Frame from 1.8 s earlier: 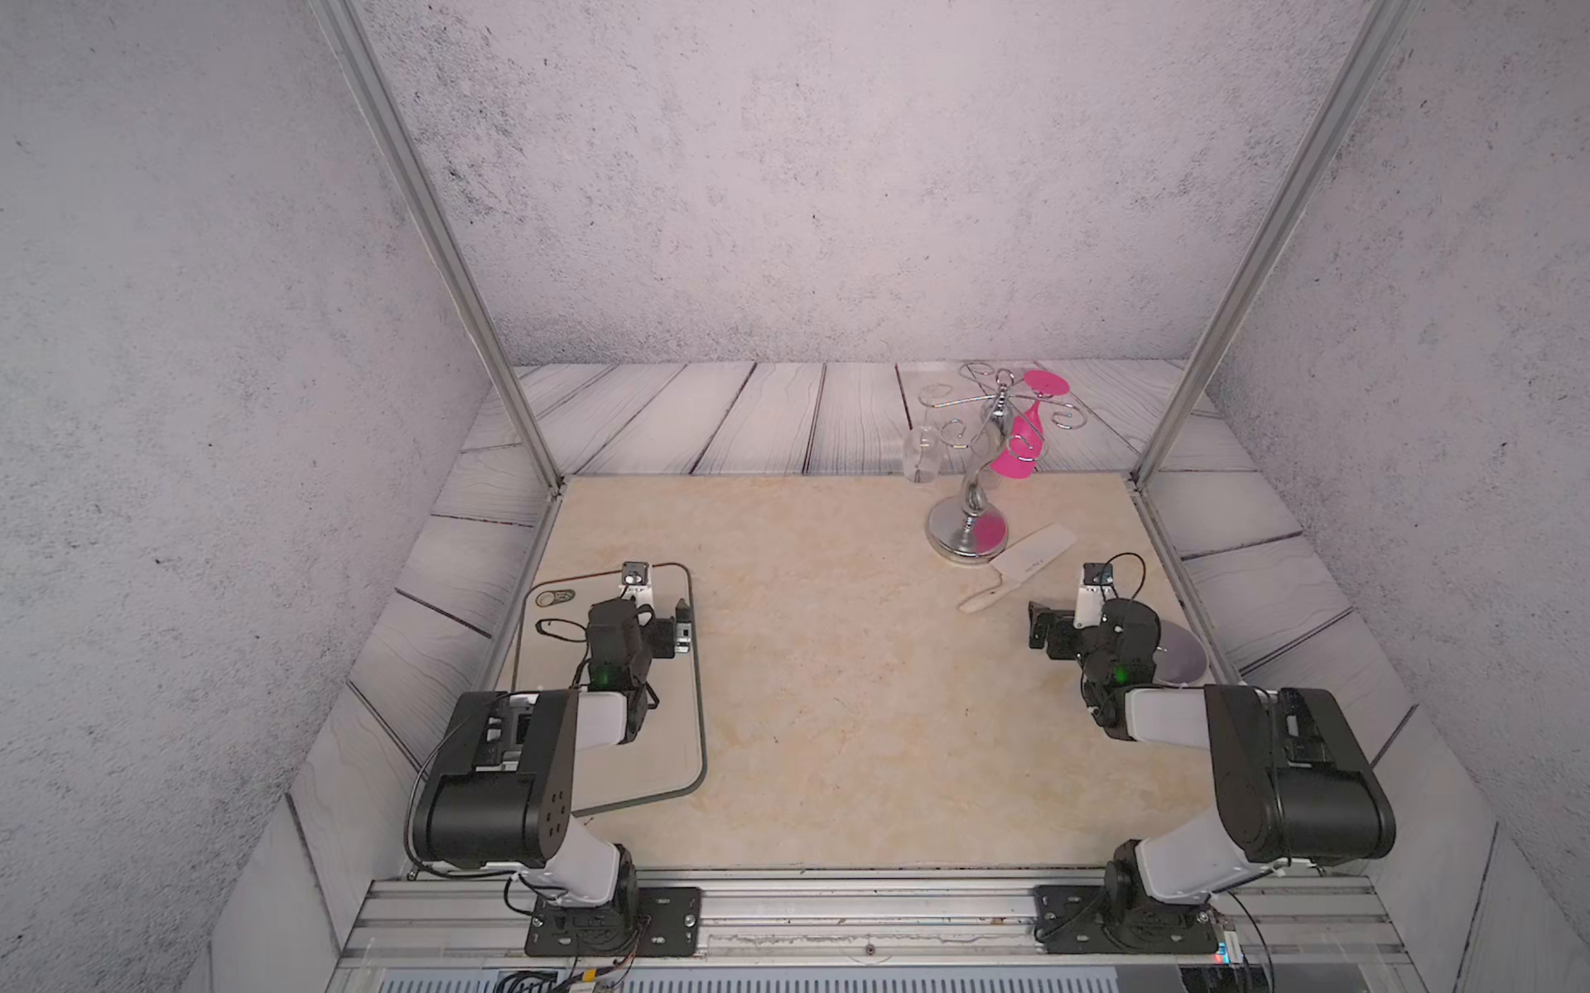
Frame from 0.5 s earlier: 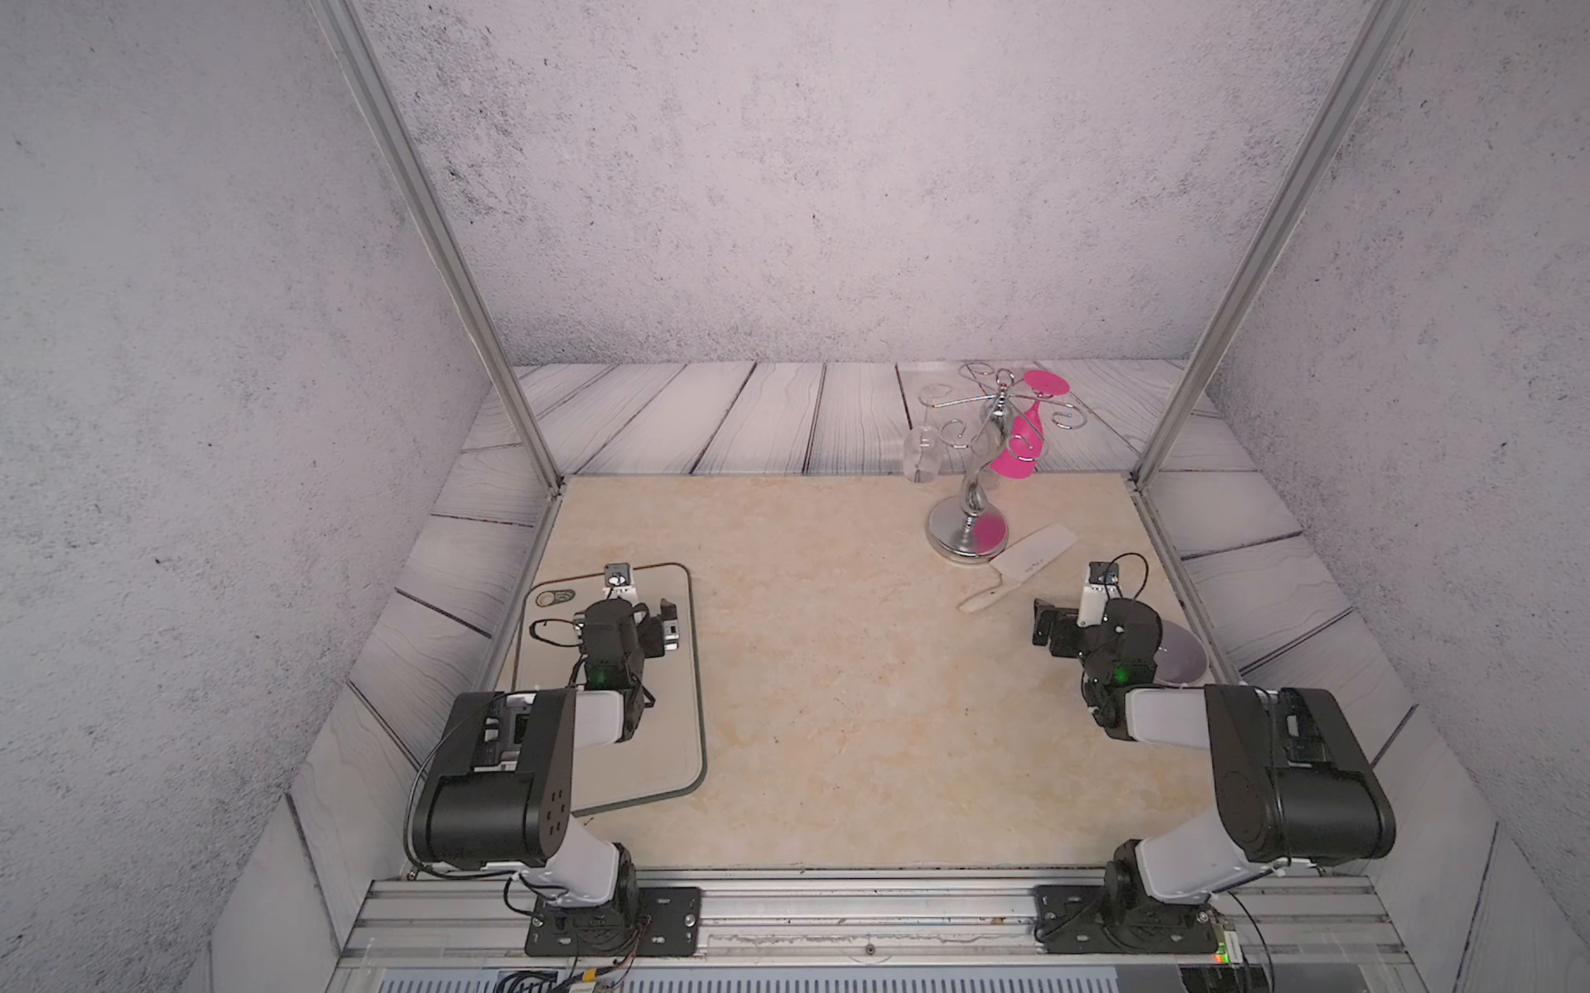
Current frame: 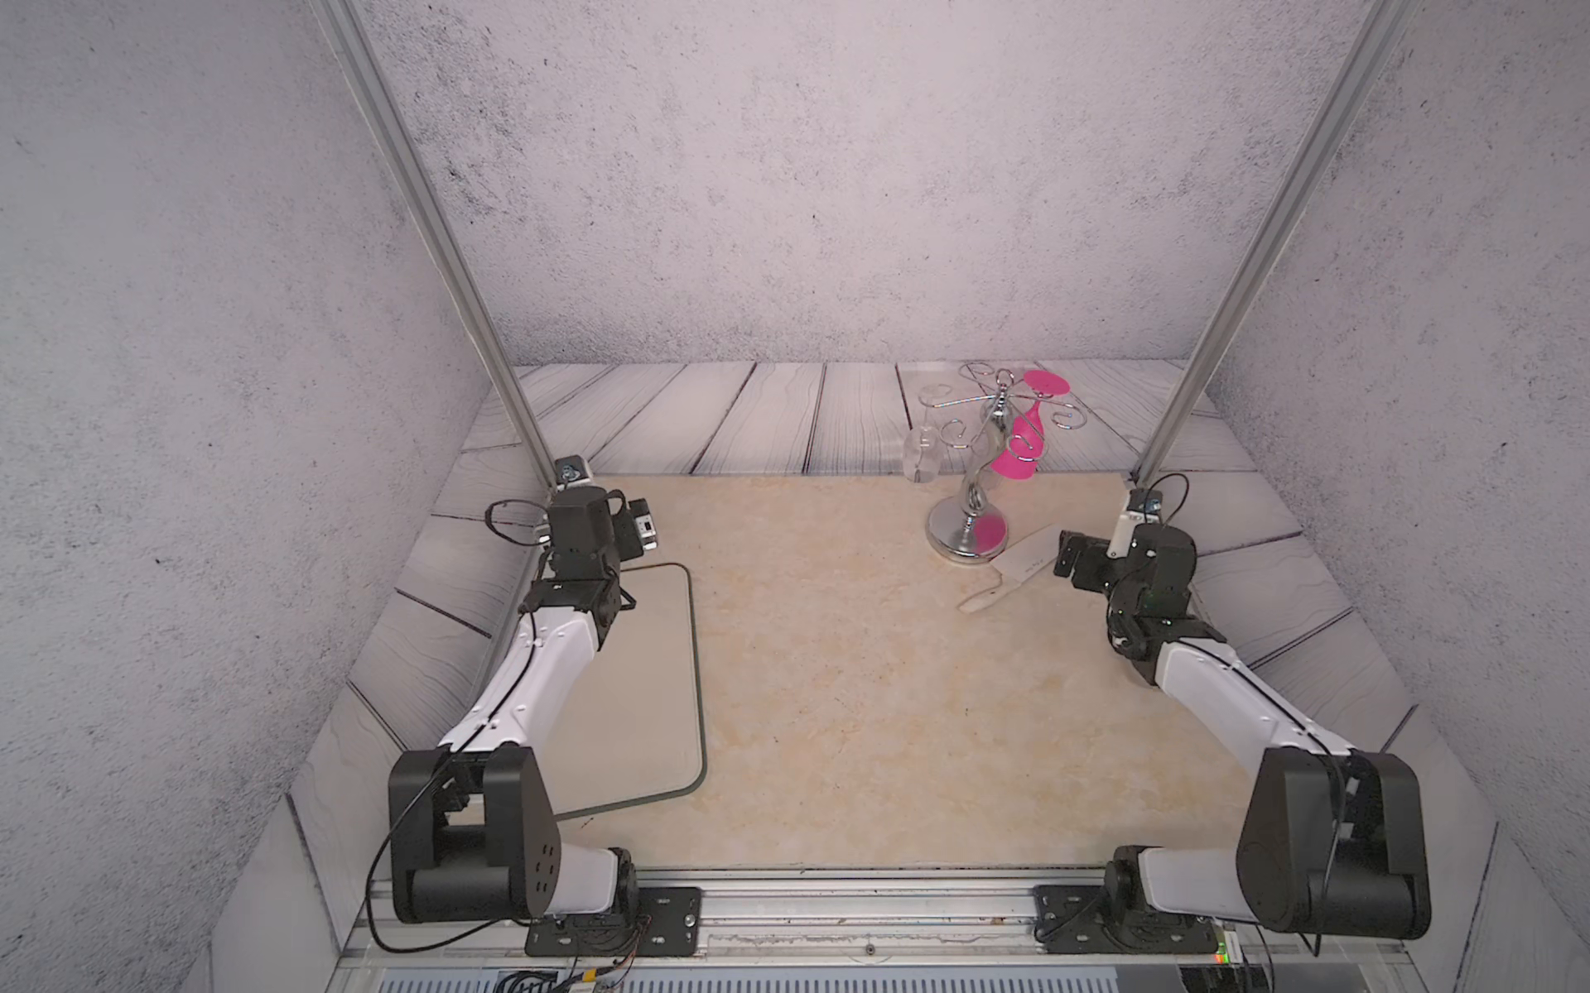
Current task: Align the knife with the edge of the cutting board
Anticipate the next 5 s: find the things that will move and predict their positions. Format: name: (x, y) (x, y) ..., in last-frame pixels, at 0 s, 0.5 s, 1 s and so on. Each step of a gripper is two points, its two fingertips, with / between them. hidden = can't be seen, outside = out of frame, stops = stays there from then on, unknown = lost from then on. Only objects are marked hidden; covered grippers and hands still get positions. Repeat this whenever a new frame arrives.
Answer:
beige cutting board with dark rim: (609, 685) (609, 685) (609, 685) (609, 685) (634, 674) (677, 656) (703, 645) (703, 645) (721, 632) (752, 606) (758, 598)
left gripper: (639, 534)/(569, 534) (626, 578)/(567, 596) (649, 637)/(593, 674) (689, 702)/(635, 744) (744, 704)/(692, 741) (811, 664)/(761, 699) (805, 634)/(754, 670) (719, 649)/(666, 692) (736, 683)/(682, 723) (785, 644)/(731, 675) (734, 582)/(683, 614)
right gripper: (1066, 561)/(1130, 571) (1045, 573)/(1104, 598) (1000, 598)/(1062, 619) (978, 614)/(1042, 629) (982, 620)/(1046, 633) (986, 626)/(1051, 638) (986, 633)/(1050, 642) (976, 637)/(1041, 646) (969, 640)/(1033, 648) (963, 643)/(1028, 650) (931, 643)/(996, 646)

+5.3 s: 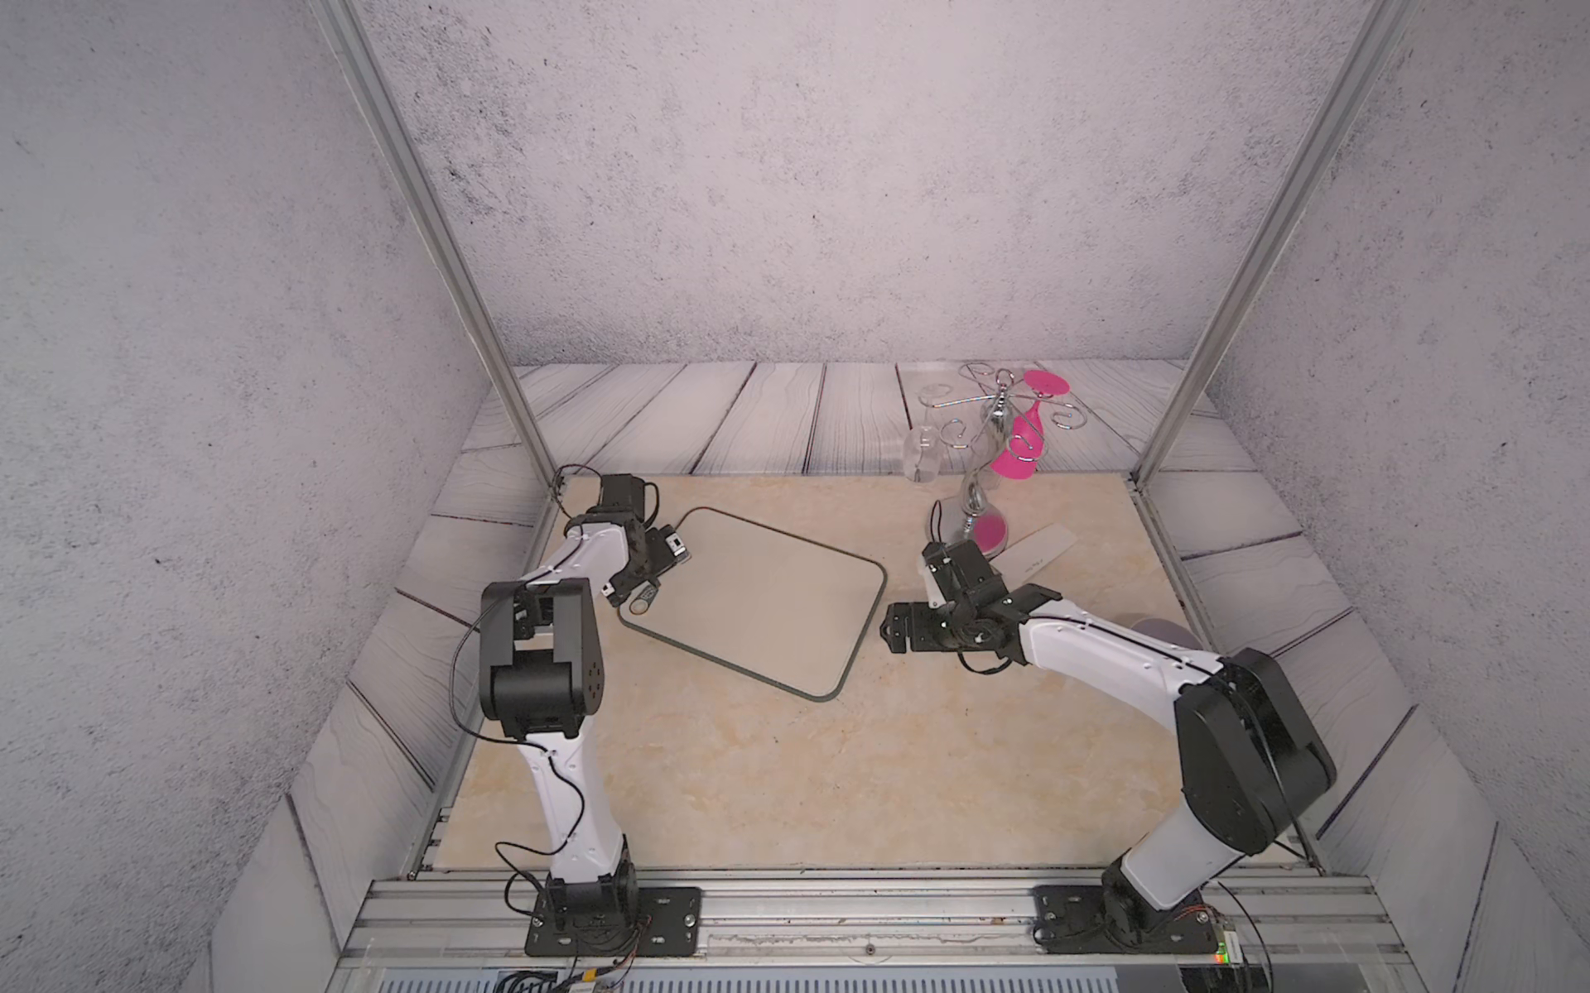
beige cutting board with dark rim: (758, 598) (758, 598) (795, 606) (825, 638) stops
left gripper: (676, 561)/(631, 601) (653, 551)/(614, 593) (691, 573)/(648, 613) (733, 638)/(681, 678) (733, 644)/(681, 684) (721, 632)/(664, 668) (712, 629)/(649, 660) (714, 636)/(647, 665) stops
right gripper: (897, 636)/(961, 636) (867, 638)/(927, 638) (870, 640)/(932, 645) (909, 660)/(971, 660) (924, 662)/(986, 664) (944, 657)/(1006, 663) (975, 626)/(1033, 642) (997, 585)/(1048, 612) (993, 584)/(1042, 612) (997, 597)/(1046, 623) (1011, 620)/(1058, 642)

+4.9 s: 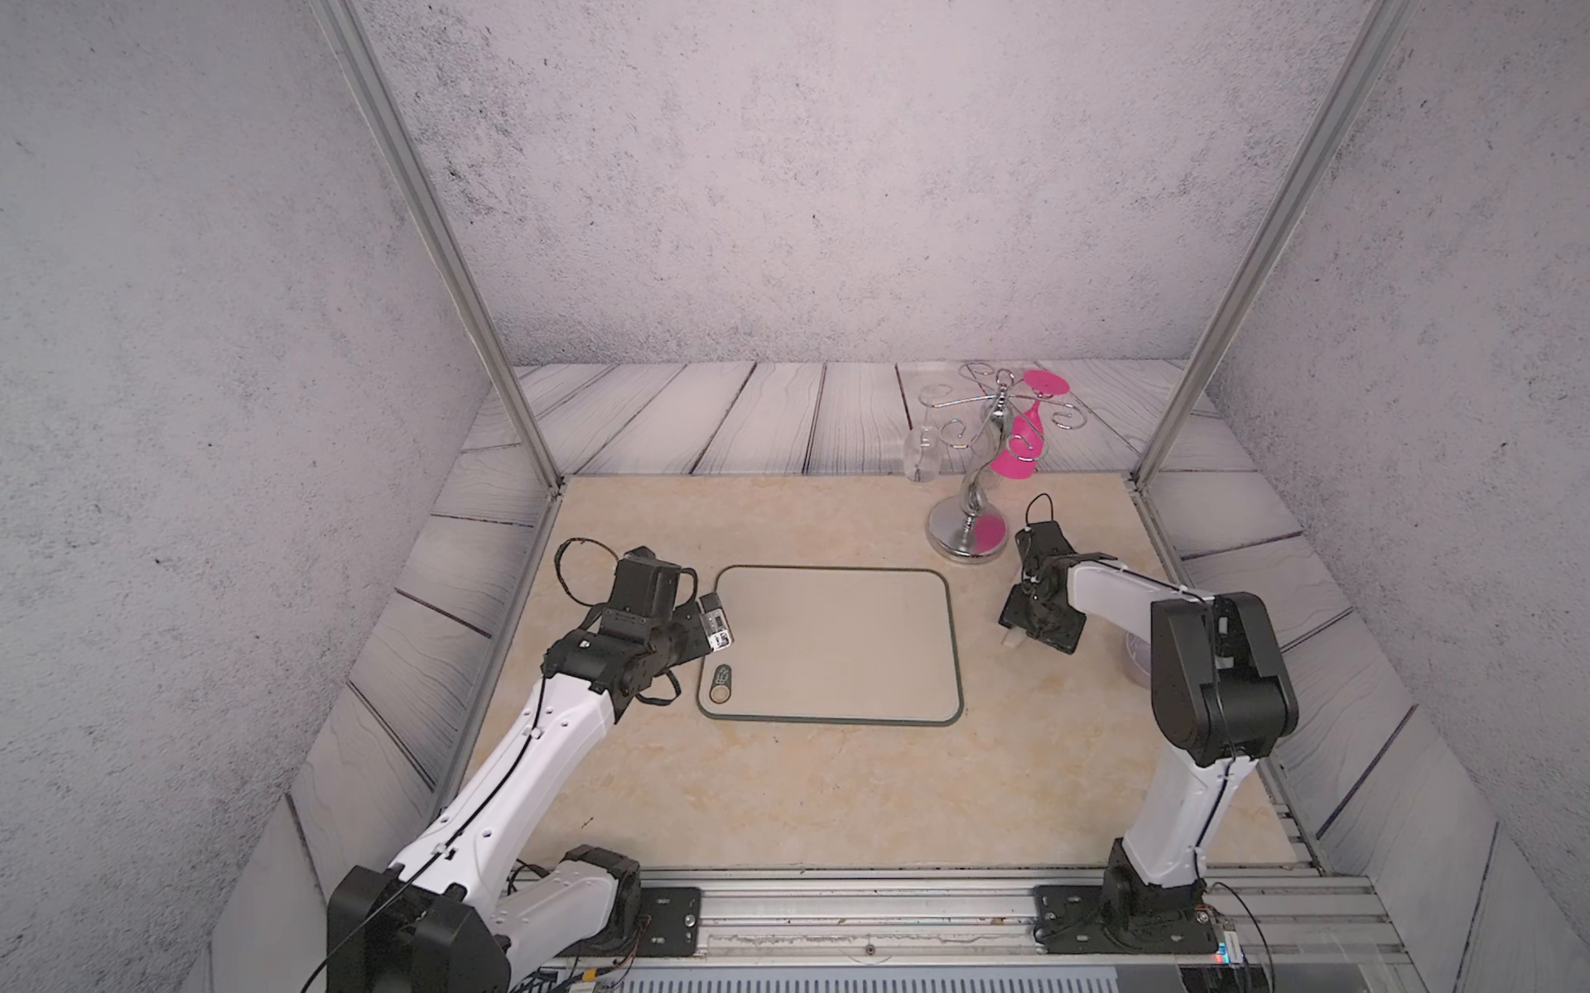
cream kitchen knife: (1036, 588) (1039, 592) (1040, 600) (1036, 615) (1033, 624) (1032, 627) (1032, 628) (1027, 626) (1004, 620) (975, 645) (947, 676)
left gripper: (715, 640)/(648, 668) (715, 644)/(648, 671) (716, 646)/(649, 673) (717, 649)/(650, 676) (719, 651)/(652, 678) (722, 652)/(655, 680) (723, 653)/(656, 680) (723, 653)/(656, 680) (725, 655)/(658, 680) (732, 659)/(663, 682) (744, 662)/(674, 684)
right gripper: (1009, 621)/(1056, 643) (1022, 619)/(1067, 637) (1026, 630)/(1063, 642) (1028, 655)/(1063, 665) (1029, 666)/(1063, 676) (1029, 662)/(1063, 672) (1029, 661)/(1058, 669) (1024, 664)/(1045, 668) (1005, 667)/(1023, 668) (980, 696)/(998, 696) (955, 723)/(972, 722)

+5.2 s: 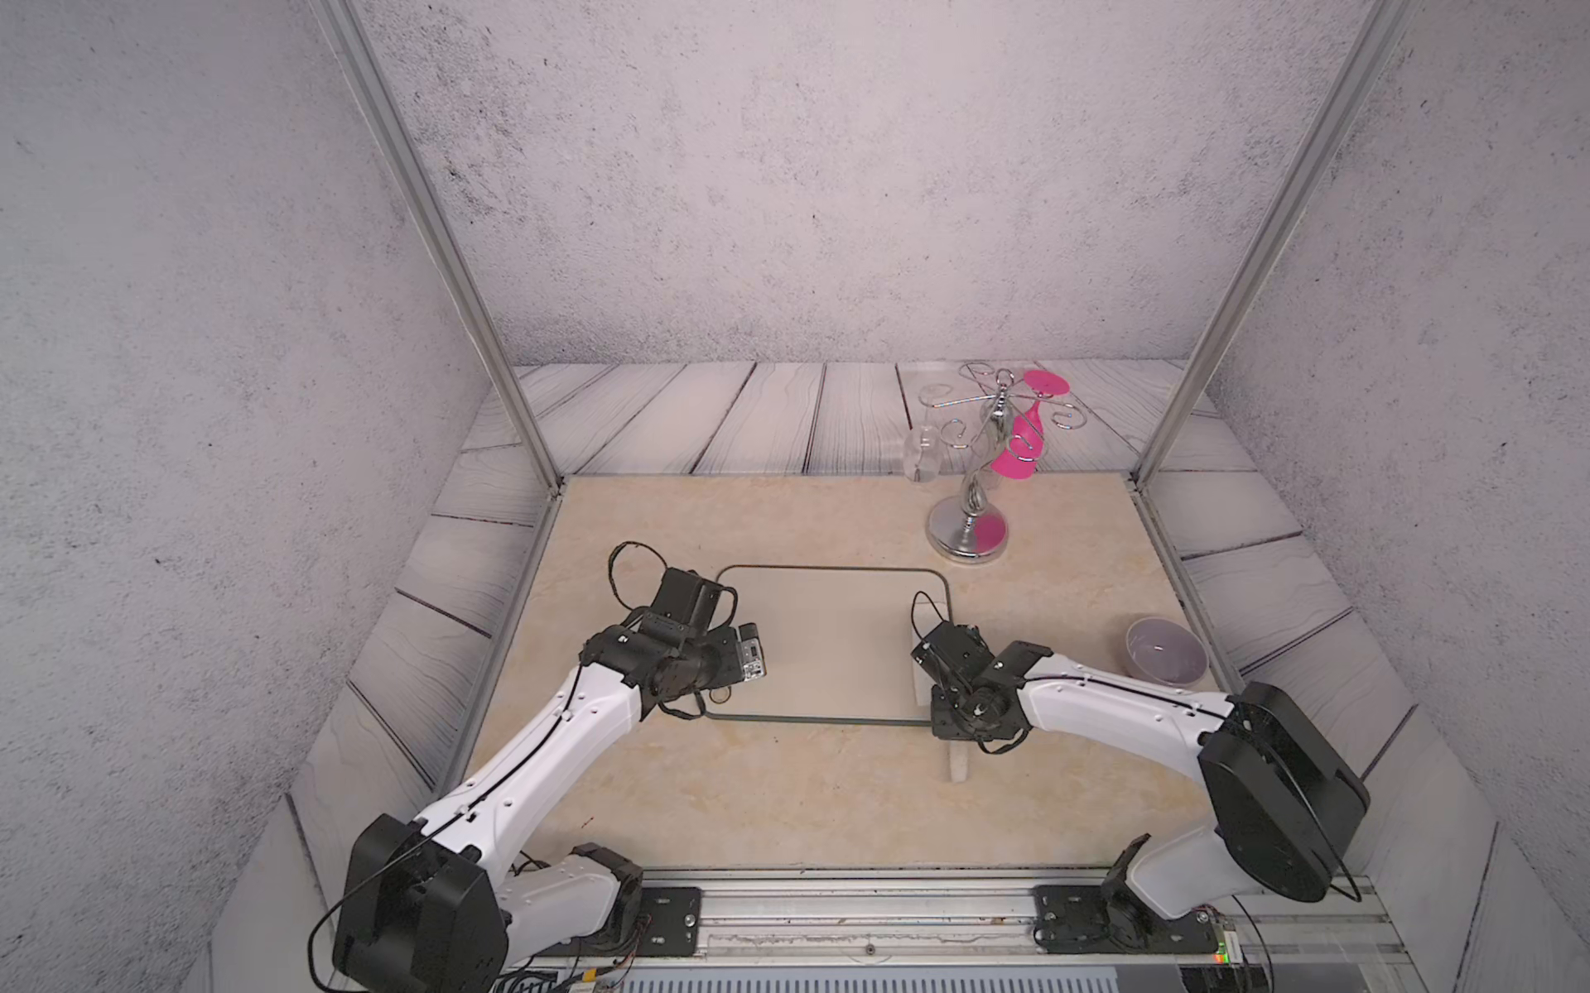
left gripper: (748, 663)/(678, 685) (748, 660)/(678, 683) (756, 651)/(686, 674) (764, 643)/(694, 665) stops

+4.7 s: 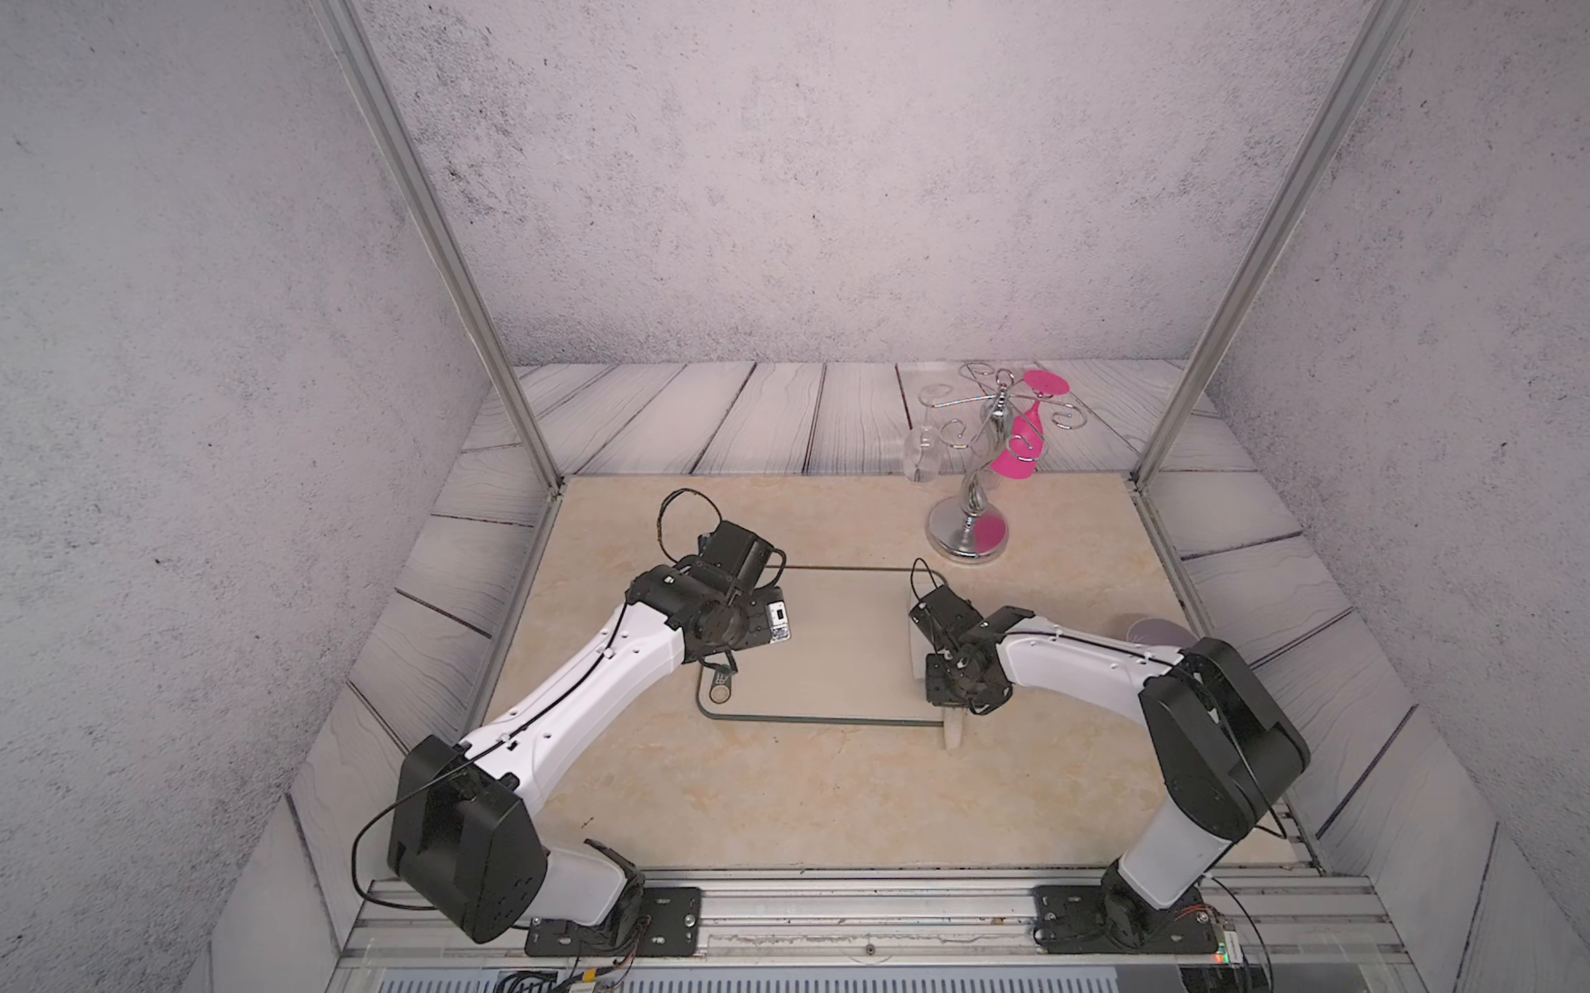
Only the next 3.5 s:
left gripper: (773, 636)/(703, 658) (769, 632)/(700, 651) (743, 626)/(674, 633) (689, 626)/(624, 623) (665, 626)/(601, 623) stops
right gripper: (942, 700)/(959, 698) (937, 689)/(981, 690) (956, 639)/(1019, 647) (1003, 624)/(1065, 635) (1039, 627)/(1101, 633) stops

